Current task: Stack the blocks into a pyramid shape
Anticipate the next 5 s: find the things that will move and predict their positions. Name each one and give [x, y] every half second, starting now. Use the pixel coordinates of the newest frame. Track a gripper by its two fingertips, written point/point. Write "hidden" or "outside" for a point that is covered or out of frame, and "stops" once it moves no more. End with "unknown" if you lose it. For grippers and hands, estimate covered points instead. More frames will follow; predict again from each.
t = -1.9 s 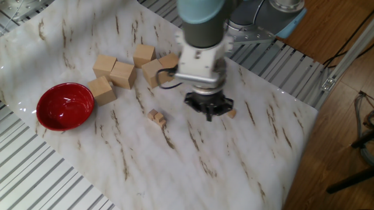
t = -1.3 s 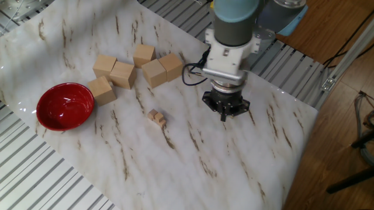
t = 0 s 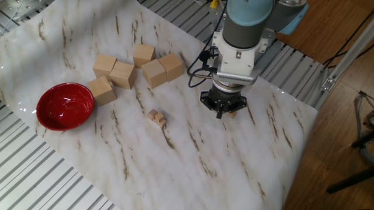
gripper: [221, 116]/[221, 116] [224, 116]/[224, 116] [229, 116]/[228, 116] [230, 118]/[220, 114] [234, 117]/[221, 112] [234, 114]/[224, 110] [238, 113]/[226, 109] [240, 114]/[228, 110] [238, 116]/[227, 112] [233, 116]/[227, 113] [230, 114]/[229, 114]

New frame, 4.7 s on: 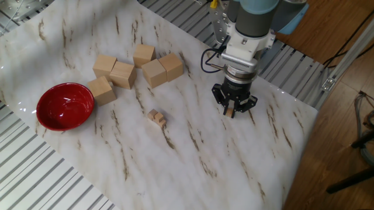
small wooden cube: [230, 113] [228, 111] [220, 112] [212, 112] [208, 111] [206, 115] [204, 120] [201, 122] [192, 121] [177, 118] [165, 113]
gripper: [233, 116]/[228, 114] [230, 114]/[229, 114] [224, 113]/[223, 113] [211, 114]/[211, 114] [209, 112]/[209, 112] [207, 118]/[207, 118] [205, 124]/[205, 124] [204, 125]/[204, 125] [195, 124]/[195, 124] [181, 122]/[181, 122] [169, 117]/[168, 117]

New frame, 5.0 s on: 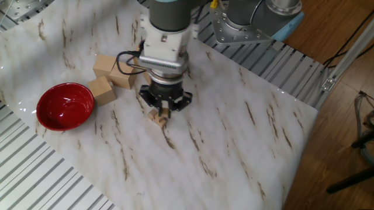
small wooden cube: [165, 113] [155, 107] [155, 108] [150, 110] [148, 112] [150, 113] [159, 112] [161, 111] [157, 109] [157, 107] [160, 106]
gripper: [166, 114]/[165, 114] [156, 109]/[155, 109] [155, 111]/[154, 111] [152, 113]/[152, 113] [143, 114]/[143, 114] [156, 116]/[155, 116] [160, 115]/[160, 115] [162, 114]/[161, 114] [156, 111]/[155, 111] [156, 109]/[156, 109] [161, 109]/[161, 109]

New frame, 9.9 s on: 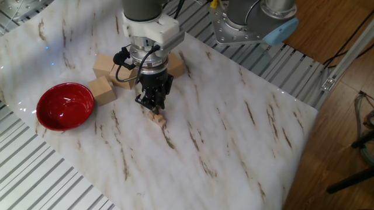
gripper: [162, 108]/[157, 113] [163, 109]/[158, 114] [164, 109]/[158, 116] [164, 109]/[157, 116] [163, 109]/[156, 116] [163, 109]/[155, 116] [163, 108]/[155, 116] [166, 112]/[158, 119] [169, 115]/[161, 122] stops

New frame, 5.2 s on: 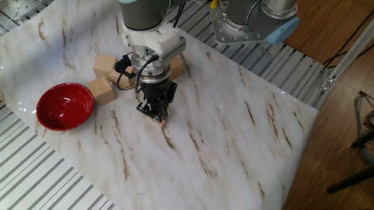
gripper: [167, 115]/[160, 121] [168, 115]/[161, 121] [169, 114]/[164, 119] [169, 113]/[164, 117] [168, 113]/[163, 117] [168, 113]/[163, 117] [171, 116]/[166, 120] [164, 123]/[164, 123] [161, 123]/[160, 123] [149, 118]/[149, 118] [164, 111]/[164, 111]

